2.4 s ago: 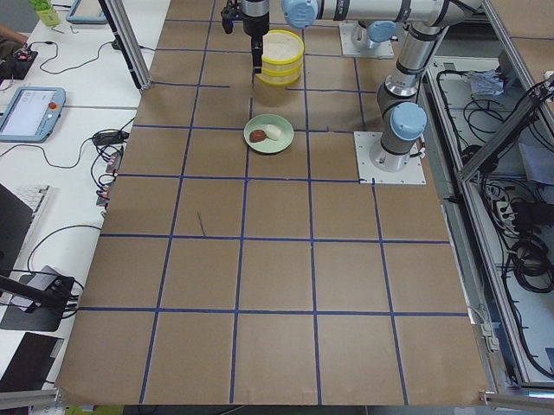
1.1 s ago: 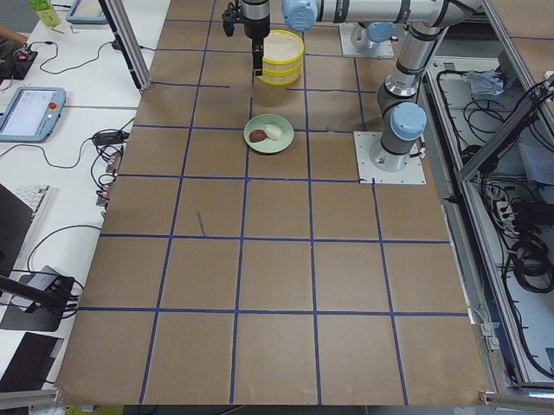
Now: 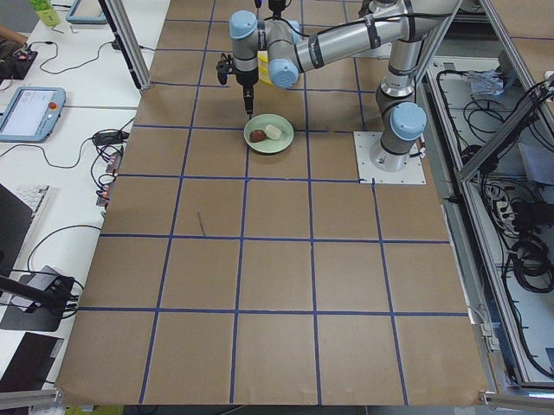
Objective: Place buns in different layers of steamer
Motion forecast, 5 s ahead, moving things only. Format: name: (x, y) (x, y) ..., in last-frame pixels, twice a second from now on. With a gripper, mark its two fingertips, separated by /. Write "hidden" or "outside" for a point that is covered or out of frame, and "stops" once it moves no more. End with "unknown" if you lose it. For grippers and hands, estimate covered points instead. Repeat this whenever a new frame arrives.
white bun: (273, 131) (273, 132) (274, 133) (269, 129) (265, 125) (263, 102) (263, 71) (265, 63) (269, 63) hidden hidden
yellow steamer layer: (280, 50) (277, 49) (274, 48) (272, 37) (269, 27) (268, 20) (268, 14) (267, 12) (267, 12) (269, 24) (271, 35)
left gripper: (249, 115)/(249, 110) (259, 124)/(259, 119) (269, 133)/(268, 128) (267, 127)/(266, 123) (264, 122)/(263, 117) (262, 98)/(264, 94) (260, 67)/(265, 62) (262, 54)/(267, 50) (264, 49)/(269, 46) (252, 76)/(255, 71) (240, 102)/(242, 97)
right gripper: (277, 31)/(277, 28) (277, 34)/(277, 30) (276, 36)/(276, 33) (273, 26)/(273, 23) (271, 17)/(271, 13) outside outside outside outside outside outside

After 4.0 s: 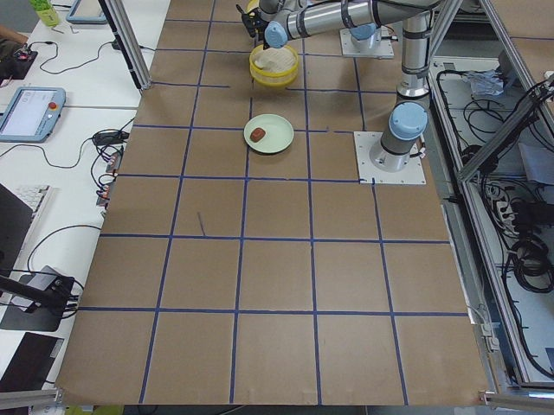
brown bun: (257, 135) (257, 135) (257, 135) (257, 135) (257, 135) (257, 135) (256, 133) (251, 125) (247, 108) (245, 70) (251, 57)
yellow steamer layer: (267, 12) (269, 24) (271, 35) (272, 43) (272, 46) (273, 47) stops
left gripper: (264, 49)/(269, 46) (252, 76)/(255, 71) (240, 102)/(242, 97) (238, 122)/(239, 117) (252, 134)/(252, 128) (256, 137)/(257, 131) (256, 135)/(256, 129) (251, 126)/(252, 121) (247, 109)/(249, 104) (247, 72)/(250, 66) (255, 54)/(260, 49)

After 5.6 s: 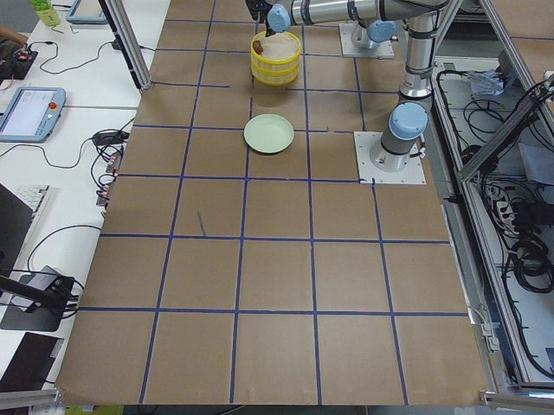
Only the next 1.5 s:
left gripper: (267, 37)/(273, 34) (251, 55)/(254, 51) (249, 73)/(251, 69) (255, 84)/(255, 79)

